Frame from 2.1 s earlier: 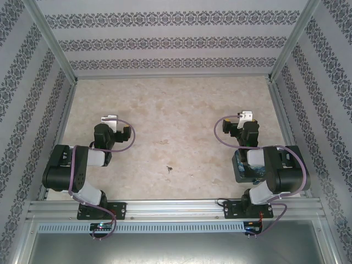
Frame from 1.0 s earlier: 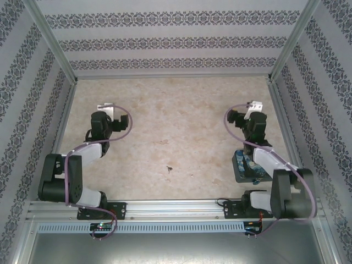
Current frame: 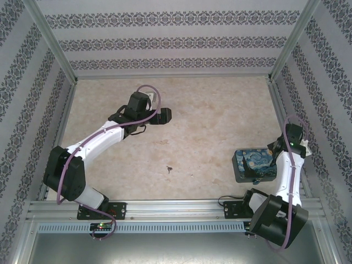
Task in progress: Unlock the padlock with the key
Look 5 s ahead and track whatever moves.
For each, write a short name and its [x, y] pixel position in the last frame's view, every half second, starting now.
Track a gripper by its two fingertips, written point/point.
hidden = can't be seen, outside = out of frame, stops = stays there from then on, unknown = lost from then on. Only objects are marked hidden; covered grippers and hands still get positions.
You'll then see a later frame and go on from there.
blue Starry Night tin box: [255, 165] [241, 161] [228, 157] [216, 153] [213, 150] [205, 146] [187, 136] [180, 133] stops
small blue padlock: [256, 182] [244, 177] [232, 173] [222, 169] [217, 165] [207, 160] [187, 151] [180, 148] hidden hidden hidden
robot's left gripper: [151, 114]/[169, 114] [155, 116]/[172, 115] [167, 127]/[183, 126] [185, 145]/[201, 142] [196, 157]/[212, 153] [186, 143]/[201, 136] [166, 128]/[180, 119] [160, 131]/[174, 123] [157, 128]/[171, 120] [141, 129]/[155, 120] [136, 134]/[149, 124]
robot's right gripper: [277, 151]/[288, 170] [259, 151]/[270, 170] [238, 145]/[248, 163] [230, 138]/[244, 152] [228, 136]/[239, 147] [217, 134]/[224, 142] [192, 125]/[201, 134] [186, 122]/[196, 132] [191, 120]/[202, 131] [184, 139]/[198, 144] [167, 166]/[179, 166]

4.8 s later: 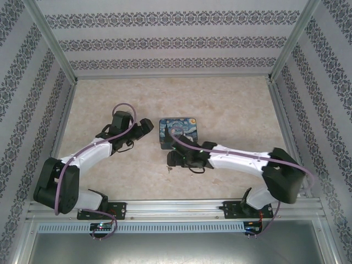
small metal keys on a ring: [169, 169] hidden hidden hidden hidden hidden hidden [184, 114] [183, 113] stops
robot's left gripper: [138, 136]/[151, 126] [135, 134]/[149, 124] [136, 134]/[149, 124] [136, 135]/[149, 124] [137, 136]/[149, 125] [139, 136]/[150, 125] [151, 129]/[160, 118] [166, 120]/[170, 112] [175, 113]/[176, 108] [178, 109]/[178, 105] [179, 109]/[179, 107]
robot's right gripper: [172, 160]/[186, 161] [165, 167]/[176, 167] [166, 168]/[174, 169] [169, 169]/[174, 169] [167, 167]/[169, 167] [173, 167]/[173, 167] [182, 140]/[183, 140] [185, 111]/[185, 111] [182, 107]/[182, 108] stops

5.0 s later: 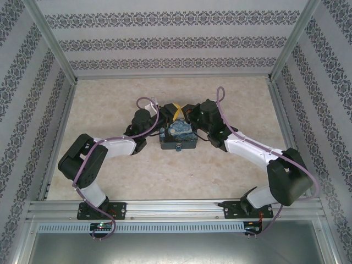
robot's left gripper: [179, 109]/[179, 107] [179, 108]/[179, 108] [181, 111]/[181, 111] [179, 108]/[179, 108] [178, 115]/[178, 115] [180, 111]/[181, 111] [183, 109]/[183, 109] [183, 109]/[183, 109] [184, 110]/[184, 110] [181, 109]/[186, 107] [175, 111]/[179, 104]
robot's right gripper: [182, 109]/[182, 109] [182, 108]/[182, 109] [194, 104]/[202, 118] [198, 106]/[209, 117] [190, 110]/[194, 113] [188, 109]/[190, 110] [187, 109]/[188, 111] [186, 110]/[187, 111] [186, 111]/[187, 111] [187, 114]/[187, 114] [187, 116]/[187, 116]

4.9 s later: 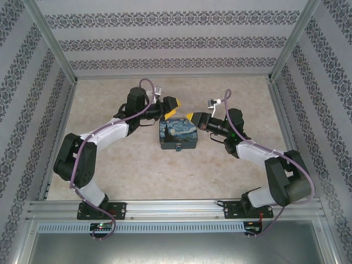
small metal keys on a ring: [184, 116] [180, 123] [181, 121] [182, 119] [183, 118] [184, 117] [184, 113] [184, 109] [184, 106] stops
robot's left gripper: [175, 111]/[180, 105] [174, 115]/[176, 105] [183, 117]/[184, 110] [183, 117]/[185, 112] [185, 117]/[186, 114] [185, 116]/[186, 116] [187, 107]/[187, 107] [184, 100]/[184, 100] [182, 98]/[182, 98] stops
robot's right gripper: [187, 116]/[187, 116] [183, 123]/[183, 123] [184, 120]/[184, 119] [186, 120]/[186, 120] [185, 119]/[185, 119] [184, 120]/[191, 117] [206, 107]/[213, 111] [196, 107]/[197, 118] [186, 106]/[185, 118] [187, 102]/[185, 112] [183, 103]/[182, 108]

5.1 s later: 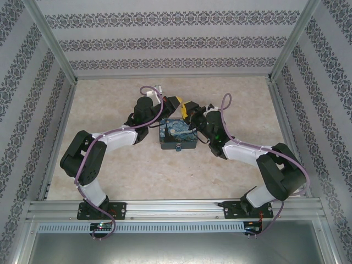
small metal keys on a ring: [183, 105] [182, 105] [186, 109] [185, 111] [184, 113] [184, 114] [184, 115] [181, 111] [183, 106] stops
robot's left gripper: [181, 100]/[181, 100] [179, 101]/[182, 97] [176, 107]/[178, 100] [178, 110]/[180, 105] [182, 113]/[183, 110] [182, 111]/[183, 110] [184, 111]/[184, 111] [180, 105]/[180, 105] [182, 99]/[182, 99] stops
robot's right gripper: [183, 103]/[182, 107] [183, 105]/[183, 106] [189, 109]/[189, 109] [188, 111]/[188, 111] [187, 113]/[187, 113] [187, 113]/[187, 113] [187, 113]/[187, 114] [209, 108]/[212, 116] [199, 100]/[201, 105] [186, 99]/[187, 102] [184, 100]/[184, 102]

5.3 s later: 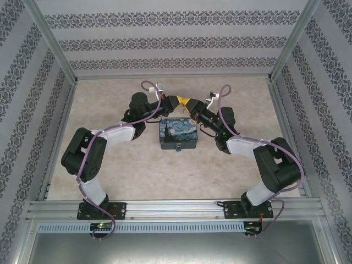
robot's left gripper: [183, 100]/[183, 100] [183, 100]/[183, 100] [182, 99]/[182, 99] [181, 100]/[181, 100] [180, 100]/[180, 100] [180, 100]/[180, 100] [180, 100]/[180, 100] [181, 100]/[181, 100] [181, 100]/[181, 100] [178, 103]/[180, 98] [167, 109]/[174, 103]
robot's right gripper: [183, 101]/[184, 103] [184, 104]/[184, 106] [183, 104]/[183, 105] [184, 105]/[184, 105] [184, 104]/[184, 106] [183, 103]/[184, 104] [183, 104]/[183, 104] [181, 104]/[181, 105] [181, 104]/[181, 104] [183, 106]/[183, 106] [187, 113]/[187, 113]

